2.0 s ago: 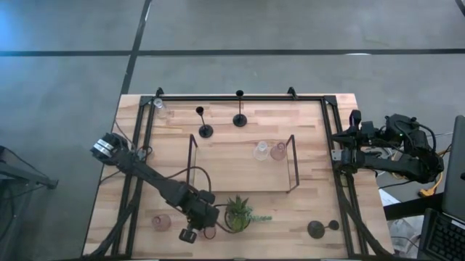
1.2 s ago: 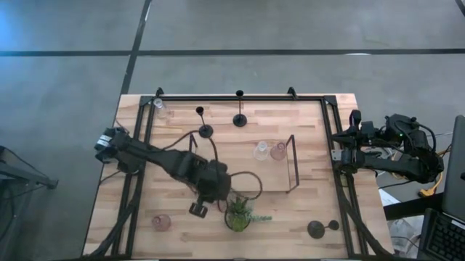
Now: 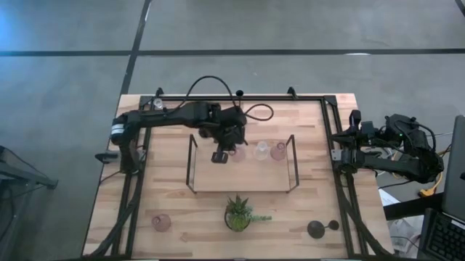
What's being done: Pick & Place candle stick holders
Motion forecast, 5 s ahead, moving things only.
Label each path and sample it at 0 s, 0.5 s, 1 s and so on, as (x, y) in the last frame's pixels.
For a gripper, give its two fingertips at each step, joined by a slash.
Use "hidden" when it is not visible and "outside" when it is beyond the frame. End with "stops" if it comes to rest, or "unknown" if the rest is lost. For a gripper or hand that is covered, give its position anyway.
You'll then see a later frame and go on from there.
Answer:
robot's left gripper: (235, 147)/(235, 149) (241, 143)/(241, 144) (242, 139)/(242, 141) (242, 142)/(242, 143) (243, 143)/(243, 145) (244, 142)/(244, 144) (244, 142)/(244, 144) (244, 142)/(244, 143) (244, 141)/(243, 144) (244, 139)/(244, 143) (236, 138)/(236, 142)

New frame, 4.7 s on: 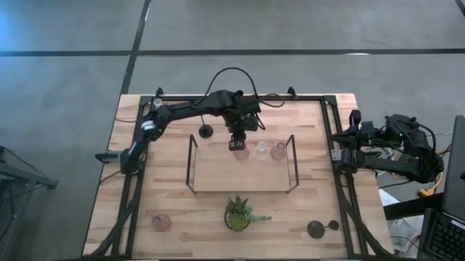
robot's left gripper: (244, 137)/(243, 141) (231, 138)/(230, 142) (202, 124)/(204, 128) (176, 103)/(179, 106) (172, 100)/(176, 102) (170, 97)/(174, 96) (178, 102)/(182, 102) (161, 86)/(165, 88) (160, 102)/(164, 103) stops

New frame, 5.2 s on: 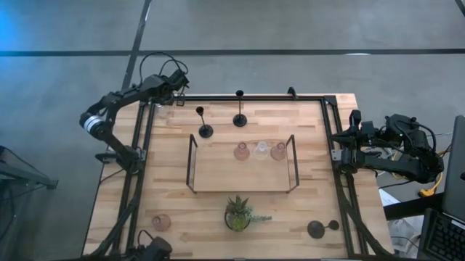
clear glass candlestick holder: (161, 109) (161, 109) (163, 109) (164, 109) hidden hidden (189, 84) (204, 96) (214, 107) (219, 116) (219, 136)
robot's left gripper: (160, 98)/(164, 99) (160, 101)/(164, 101) (161, 105)/(165, 106) (168, 109)/(169, 109) (165, 96)/(167, 97) (165, 75)/(166, 76) (181, 78)/(182, 79) (198, 88)/(199, 89) (208, 99)/(209, 101) (214, 110)/(214, 111) (218, 130)/(218, 131)

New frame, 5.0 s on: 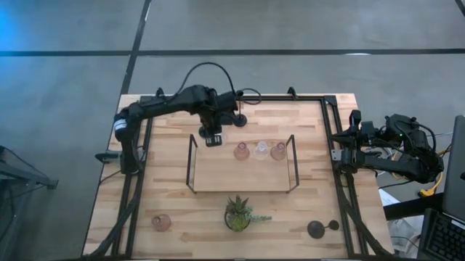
clear glass candlestick holder: (219, 136) (222, 144) (222, 147) stops
robot's left gripper: (218, 130)/(218, 131) (221, 138)/(221, 140) (221, 142)/(222, 143) (221, 144)/(222, 146) (222, 148)/(223, 149) (221, 147)/(222, 149) (221, 147)/(222, 150) (223, 147)/(224, 150) stops

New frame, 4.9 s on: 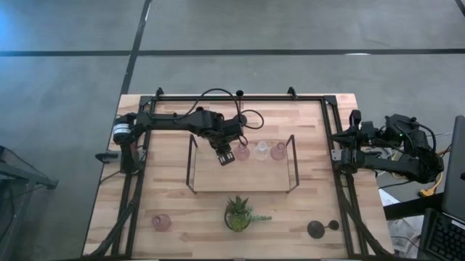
robot's left gripper: (226, 148)/(227, 151) (226, 144)/(227, 149) (221, 138)/(224, 148) (209, 149)/(214, 158) (186, 178)/(193, 186) (171, 207)/(180, 211) (166, 224)/(176, 226) (162, 223)/(171, 225) (160, 223)/(170, 225) (168, 220)/(171, 220) (180, 213)/(181, 214)

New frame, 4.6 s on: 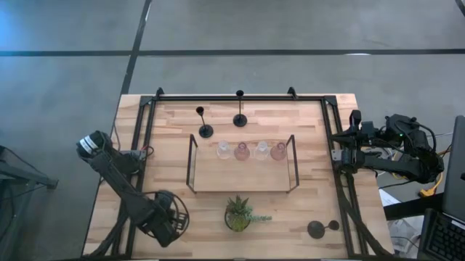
robot's left gripper: (169, 218)/(171, 219) (183, 213)/(184, 214) (198, 194)/(199, 196) (206, 169)/(207, 170) (207, 152)/(207, 154) (206, 147)/(206, 149) stops

